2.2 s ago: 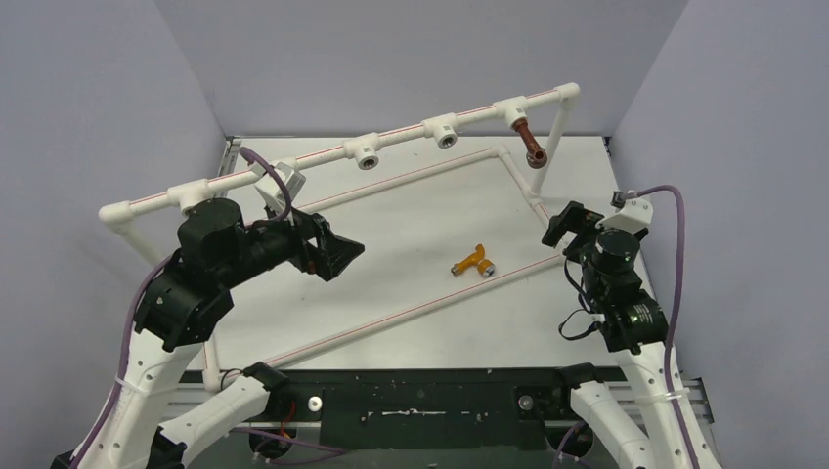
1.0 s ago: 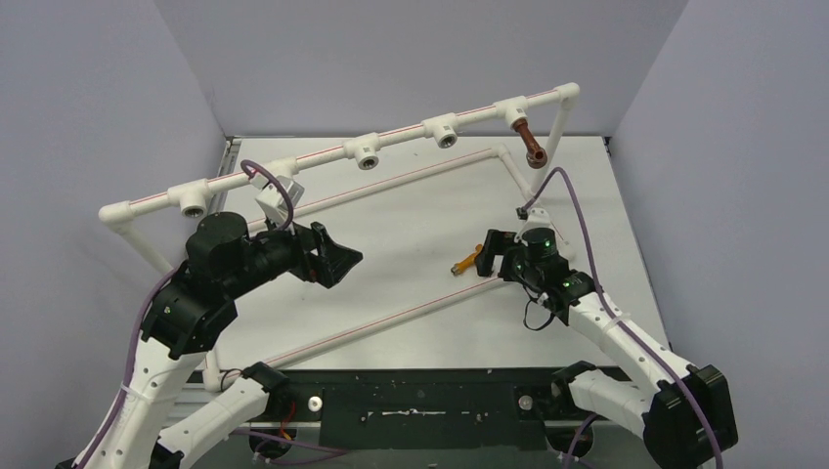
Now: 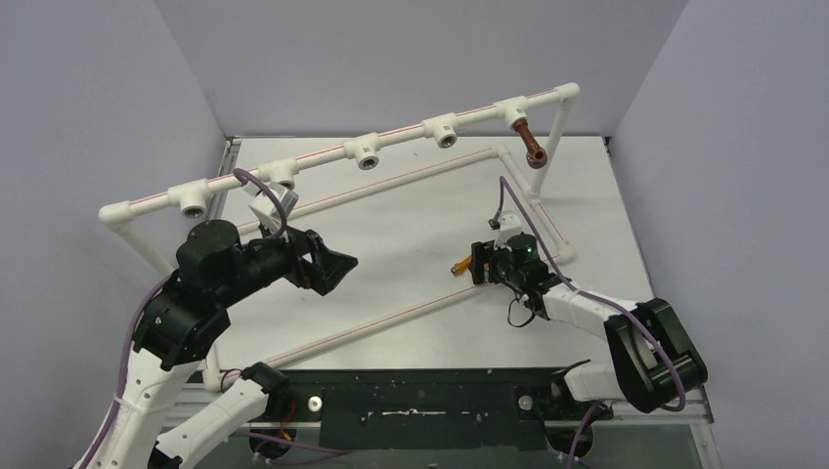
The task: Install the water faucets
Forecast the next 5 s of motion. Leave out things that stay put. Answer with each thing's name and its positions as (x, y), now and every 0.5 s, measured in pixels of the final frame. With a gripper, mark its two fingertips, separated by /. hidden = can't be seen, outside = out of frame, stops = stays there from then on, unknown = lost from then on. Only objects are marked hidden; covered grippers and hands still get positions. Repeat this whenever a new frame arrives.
orange faucet with chrome knob: (475, 262) (470, 262) (464, 262) (448, 259) (411, 265) (385, 279) (385, 281) (388, 282) (394, 282) stops
robot's left gripper: (327, 239)/(358, 256) (325, 241)/(356, 258) (323, 248)/(354, 265) (335, 268)/(364, 277) (358, 279)/(380, 280) (366, 284)/(382, 282) (370, 285)/(377, 285) (373, 286)/(377, 285) (379, 285)/(382, 284) (381, 278)/(381, 275) (381, 287)/(379, 284)
robot's right gripper: (473, 266)/(497, 259) (470, 271)/(486, 267) (467, 273)/(478, 269) (452, 270)/(463, 267) (414, 278)/(425, 276) (389, 294)/(400, 290) (389, 293)/(400, 290) (390, 293)/(403, 289) (401, 295)/(421, 277) (424, 305)/(434, 264) (418, 301)/(421, 257)

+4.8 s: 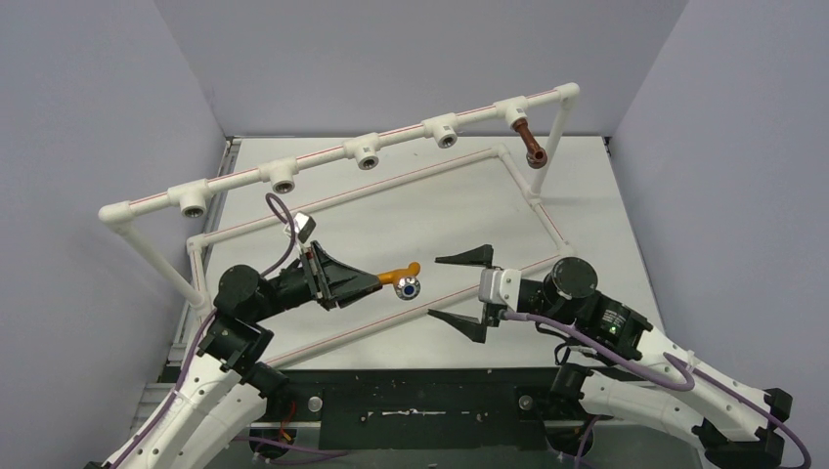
orange faucet with chrome knob: (400, 280) (395, 293) (393, 296) (392, 293) (394, 287) (382, 281) (374, 282) (376, 282) stops
robot's left gripper: (382, 282)/(380, 279) (378, 292)/(376, 290) (376, 292)/(373, 290) (378, 293)/(370, 289) (374, 285)/(368, 292) (373, 283)/(371, 298) (372, 283)/(371, 300) (370, 288)/(369, 298) stops
robot's right gripper: (426, 306)/(432, 261) (407, 301)/(405, 266) (403, 290)/(402, 287) (407, 291)/(407, 283) (411, 298)/(411, 290) (393, 292)/(393, 286) (388, 295)/(388, 291) (393, 296)/(393, 292) (396, 300)/(396, 295) (395, 300)/(395, 296) (404, 297)/(407, 275)

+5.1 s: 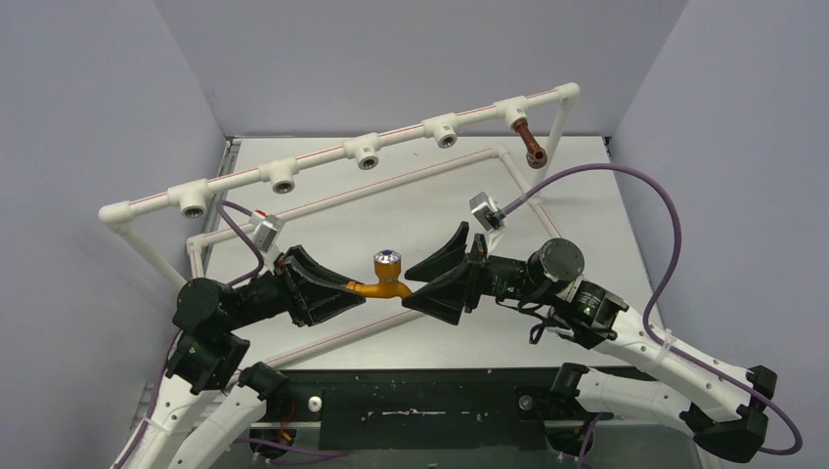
orange faucet with chrome knob: (382, 281) (383, 278) (383, 276) (383, 277) (386, 273) (398, 251) (413, 219) (410, 206) (403, 200) stops
robot's left gripper: (367, 287)/(367, 291) (368, 285)/(368, 289) (368, 283)/(368, 287) (369, 282)/(368, 286) (370, 281)/(371, 289) (347, 249)/(366, 262) (291, 166)/(331, 175) (257, 143)/(301, 142) (222, 146)/(261, 135) (228, 154)/(263, 141) (230, 153)/(263, 138)
robot's right gripper: (402, 296)/(404, 274) (393, 291)/(395, 277) (392, 292)/(393, 280) (392, 289)/(393, 285) (392, 288)/(393, 284) (410, 266)/(412, 261) (423, 231)/(427, 227) (427, 209)/(432, 206) (408, 216)/(414, 212) stops

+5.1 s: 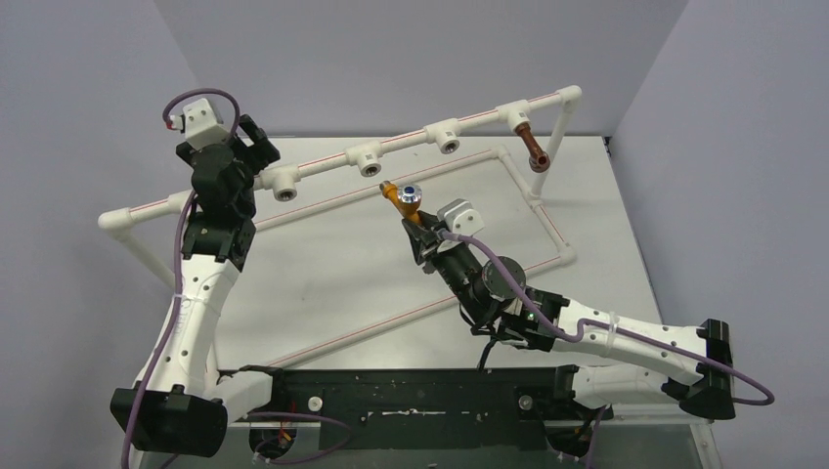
orange faucet with chrome knob: (404, 202) (394, 200) (388, 198) (386, 194) (385, 190) stops
robot's right gripper: (408, 217)/(414, 214) (397, 217)/(403, 214) (394, 212)/(401, 209) (393, 207)/(399, 204) (390, 206)/(397, 203) (387, 205)/(393, 202) stops

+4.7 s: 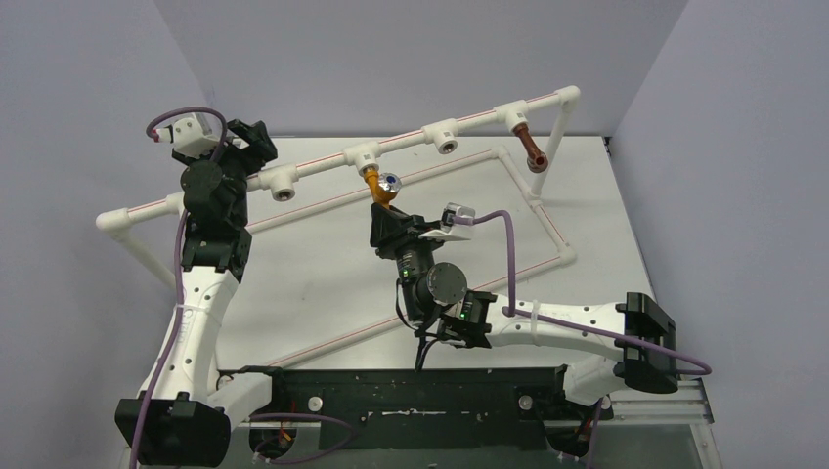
robot's right gripper: (382, 203)/(389, 205) (381, 203)/(388, 204) (374, 195)/(386, 196) (373, 192)/(381, 193) (374, 189)/(379, 193) (376, 186)/(379, 190) (376, 185)/(377, 190) (375, 184)/(375, 190) (359, 185)/(362, 199) (365, 205)/(373, 218) (401, 215)/(420, 217)

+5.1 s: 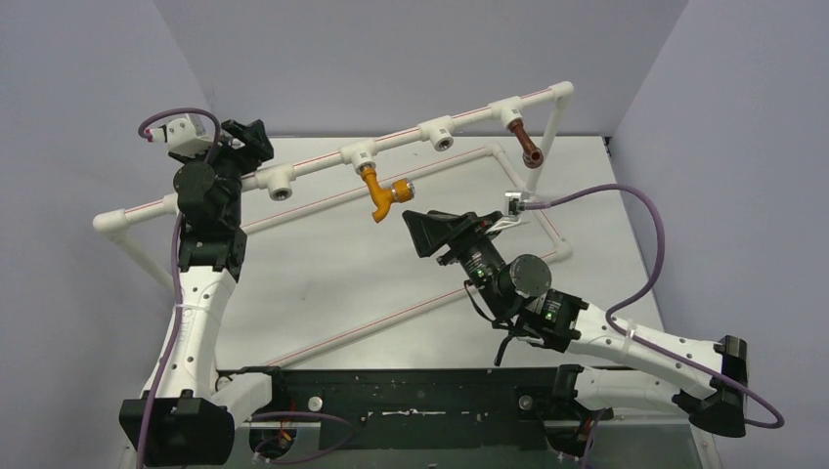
robot's right gripper: (408, 212)/(429, 211) (400, 212)/(431, 178) (387, 227)/(393, 188) (381, 211)/(377, 184) (381, 198)/(381, 193) (380, 197)/(381, 191) (379, 197)/(386, 189) (379, 203)/(379, 203) (373, 217)/(388, 202) (379, 217)/(408, 171) (368, 227)/(375, 187)

